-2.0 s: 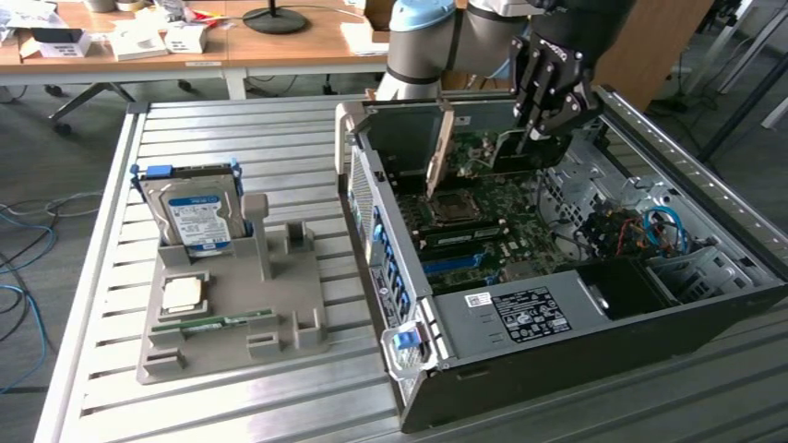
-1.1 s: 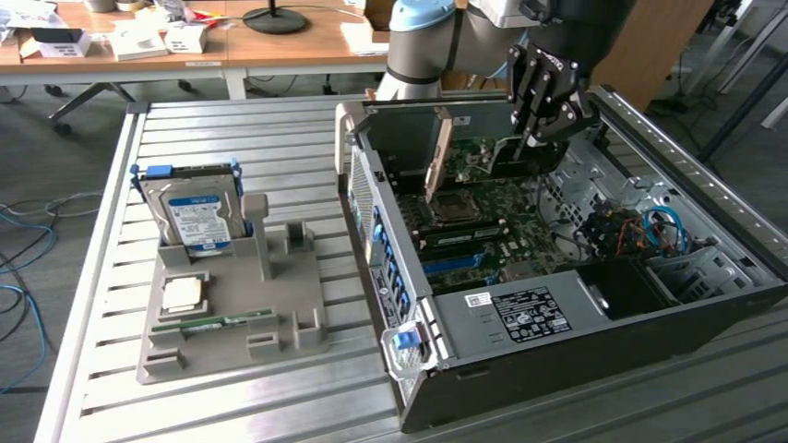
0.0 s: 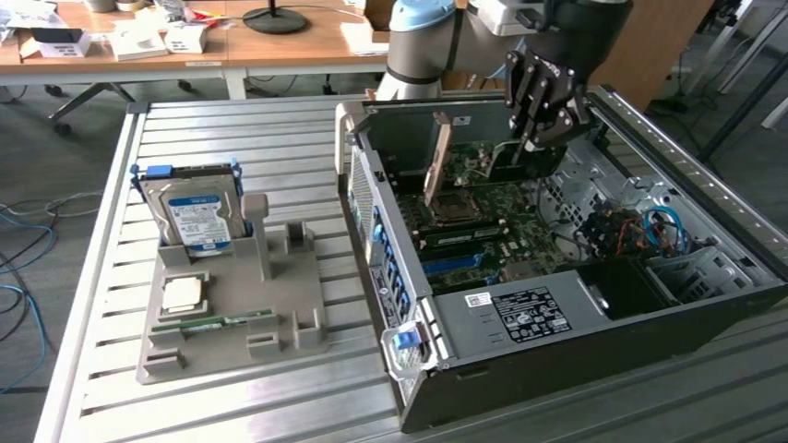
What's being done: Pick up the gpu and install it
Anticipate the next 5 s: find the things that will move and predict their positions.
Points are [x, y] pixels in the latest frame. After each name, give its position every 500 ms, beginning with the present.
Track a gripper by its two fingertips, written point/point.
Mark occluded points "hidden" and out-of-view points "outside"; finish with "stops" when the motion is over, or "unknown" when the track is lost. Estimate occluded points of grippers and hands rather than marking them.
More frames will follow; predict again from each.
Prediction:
green graphics card: [491, 164] [491, 165] [491, 165] [490, 166] [488, 169] [488, 170] [486, 173] [485, 176] [483, 179] stops
gripper: [514, 151]/[520, 161] [513, 152]/[520, 161] [513, 152]/[519, 162] [512, 153]/[519, 163] [511, 156]/[517, 166] [510, 158]/[517, 167] [509, 161]/[515, 170] [508, 164]/[514, 174] [506, 167]/[512, 177] stops

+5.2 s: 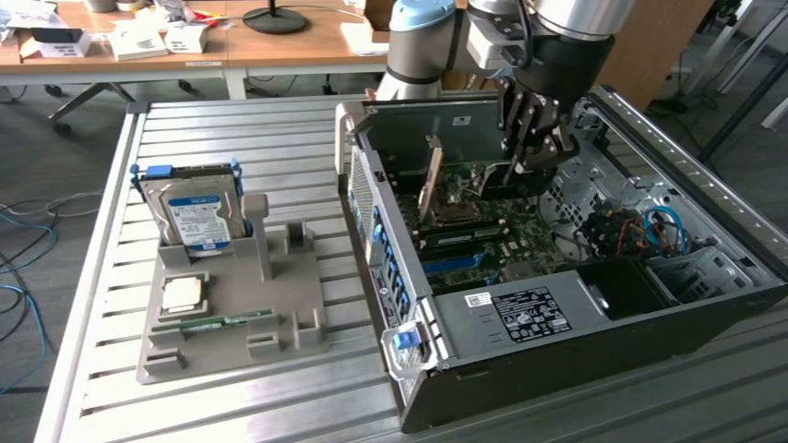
green graphics card: [481, 183] [481, 186] [480, 188] [479, 190] [479, 191] [479, 191] [479, 192] [479, 192] [478, 194] stops
gripper: [505, 171]/[511, 180] [506, 172]/[512, 182] [506, 173]/[512, 183] [504, 177]/[510, 187] [504, 179]/[509, 188] [503, 179]/[509, 189] [503, 180]/[508, 190] [503, 181]/[508, 190] [502, 182]/[508, 192] stops

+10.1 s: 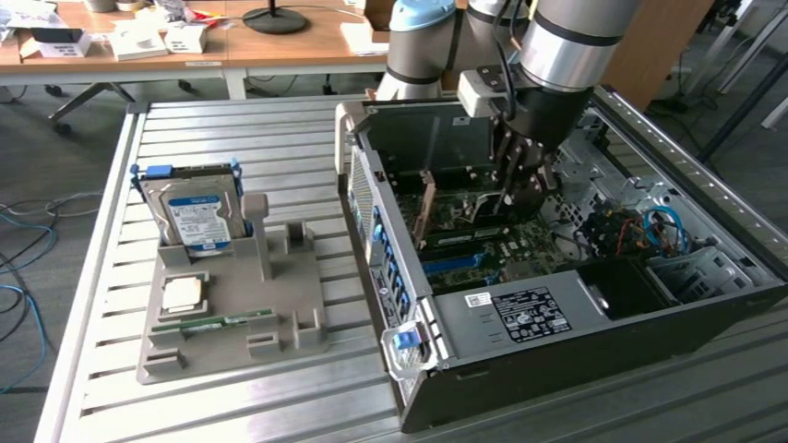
green graphics card: [474, 210] [474, 212] [474, 214] [474, 215] [474, 216] [473, 218] [471, 219] [470, 220] [469, 222] stops
gripper: [497, 200]/[502, 210] [496, 201]/[501, 211] [497, 204]/[503, 214] [498, 205]/[503, 215] [498, 206]/[503, 216] [497, 208]/[502, 218] [497, 208]/[502, 218] [492, 209]/[497, 219] [491, 210]/[496, 220] [490, 213]/[495, 223] [488, 216]/[493, 226]

